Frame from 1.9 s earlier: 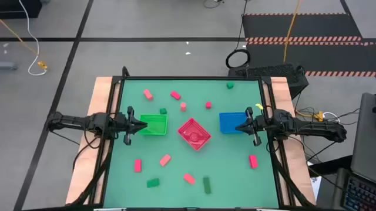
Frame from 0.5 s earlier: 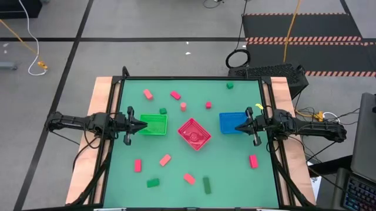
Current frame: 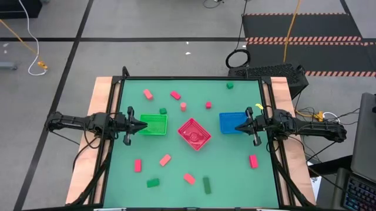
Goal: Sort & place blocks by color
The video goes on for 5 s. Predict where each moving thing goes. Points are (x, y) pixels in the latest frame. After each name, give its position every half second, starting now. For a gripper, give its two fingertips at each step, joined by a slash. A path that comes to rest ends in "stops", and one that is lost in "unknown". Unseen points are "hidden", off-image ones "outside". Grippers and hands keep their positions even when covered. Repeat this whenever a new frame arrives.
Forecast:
robot's left gripper: (147, 125)/(147, 126) (147, 125)/(147, 126) (147, 124)/(147, 126) (147, 124)/(147, 126) (147, 125)/(147, 126) (147, 123)/(147, 125) (140, 115)/(140, 117) (147, 98)/(149, 102) (165, 102)/(170, 112) (170, 118)/(173, 128) (169, 122)/(173, 130)
robot's right gripper: (235, 129)/(235, 129) (235, 129)/(235, 129) (235, 129)/(235, 129) (235, 129)/(235, 129) (236, 126)/(236, 126) (237, 125)/(237, 125) (232, 123)/(232, 123) (234, 111)/(234, 111) (232, 110)/(233, 106) (222, 113)/(224, 104) (209, 108)/(211, 99)

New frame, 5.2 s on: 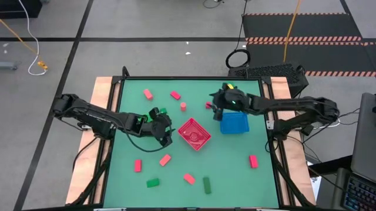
salmon cylinder block: (183, 107) (183, 107) (183, 107) (183, 107) (183, 107) (183, 107) (183, 107) (183, 107) (183, 107) (182, 103) (187, 117)
robot's left gripper: (172, 120)/(176, 128) (172, 98)/(178, 106) (177, 86)/(182, 94) (173, 89)/(178, 96) (174, 87)/(178, 94) (179, 93)/(183, 100) (183, 99)/(186, 106) (182, 101)/(185, 107) (183, 100)/(186, 107) (183, 101)/(185, 104) (191, 115)/(192, 120)
robot's right gripper: (206, 103)/(209, 95) (206, 100)/(208, 93) (204, 95)/(207, 88) (204, 100)/(206, 93) (198, 99)/(201, 92) (198, 98)/(201, 90) stops

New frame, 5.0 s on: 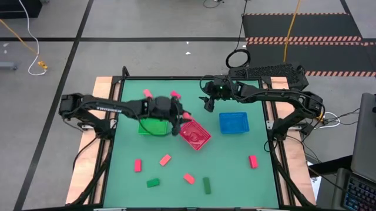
salmon cylinder block: (187, 117) (189, 125) (188, 132) (190, 135) (190, 135) (190, 135) (190, 135) (190, 135) (190, 135) hidden (193, 138)
salmon rectangular block: (165, 160) (165, 160) (165, 160) (165, 160) (165, 160) (165, 160) hidden (182, 128) hidden hidden (192, 132)
robot's left gripper: (191, 115)/(192, 120) (192, 119)/(194, 129) (185, 125)/(187, 138) (173, 150)/(177, 160) (165, 154)/(171, 163) (161, 154)/(168, 162) (165, 156)/(167, 160) (183, 125)/(185, 130) (191, 120)/(193, 124) (193, 124)/(197, 130) (192, 105)/(196, 116)
robot's right gripper: (199, 96)/(201, 89) (199, 97)/(201, 89) (199, 97)/(202, 89) (198, 99)/(200, 92) (199, 101)/(202, 94) (200, 105)/(202, 98) (200, 105)/(202, 97) (202, 102)/(204, 95) (210, 96)/(213, 89) (215, 90)/(220, 83) (214, 94)/(217, 87)

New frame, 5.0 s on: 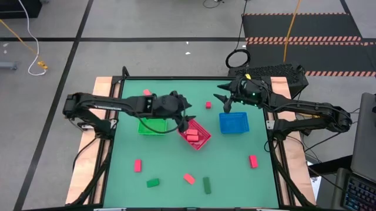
robot's left gripper: (192, 105)/(196, 116) (199, 100)/(202, 111) (193, 93)/(194, 103) (193, 97)/(192, 106) (192, 124)/(189, 134) (190, 135)/(189, 147) (188, 140)/(188, 152) (187, 145)/(186, 157) (184, 148)/(184, 159) stops
robot's right gripper: (214, 94)/(217, 87) (212, 107)/(212, 99) (215, 131)/(215, 122) (208, 156)/(209, 147) (209, 187)/(203, 178) (214, 190)/(206, 186) (212, 189)/(204, 188) (212, 187)/(204, 187) (213, 183)/(205, 183) (220, 179)/(214, 177) (214, 187)/(208, 182)

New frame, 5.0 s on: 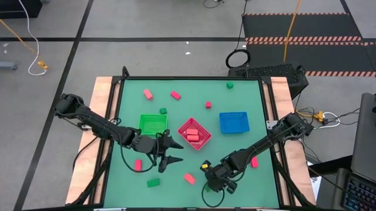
long green block: (210, 185) (211, 184) (212, 178) (220, 151) (227, 125) (229, 116) (228, 120) stops
robot's left gripper: (184, 149)/(183, 160) (183, 150)/(183, 161) (183, 150)/(182, 161) (183, 150)/(182, 161) (183, 150)/(182, 161) (182, 151)/(181, 163) (181, 151)/(180, 162) (182, 145)/(182, 156) (183, 138)/(184, 149) stops
robot's right gripper: (214, 187)/(208, 182) (213, 186)/(207, 181) (214, 184)/(211, 181) (211, 148)/(210, 144) (224, 118)/(225, 114) (227, 119)/(231, 114) (225, 103)/(231, 97) (231, 91)/(238, 87) (226, 86)/(232, 83) stops

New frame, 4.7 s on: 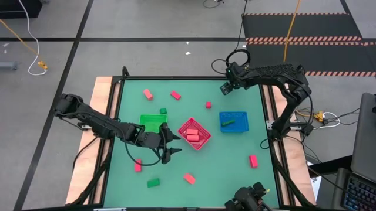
small green cube: hidden hidden (231, 94) (233, 109) (234, 118) (235, 123) (235, 125) hidden hidden hidden hidden
robot's left gripper: (181, 139)/(182, 150) (181, 139)/(182, 150) (180, 137)/(182, 148) (179, 137)/(181, 148) (176, 139)/(178, 149) (175, 141)/(177, 152) (170, 152)/(172, 162) (166, 159)/(168, 168) (159, 169)/(161, 179) (149, 180)/(151, 187) (151, 174)/(154, 187)
robot's right gripper: (226, 86)/(232, 83) (227, 86)/(230, 84) (230, 91)/(233, 88) (230, 114)/(232, 111) (235, 122)/(238, 118) (229, 123)/(234, 116) (207, 119)/(209, 111) (211, 124)/(210, 115) (213, 126)/(211, 116) stops

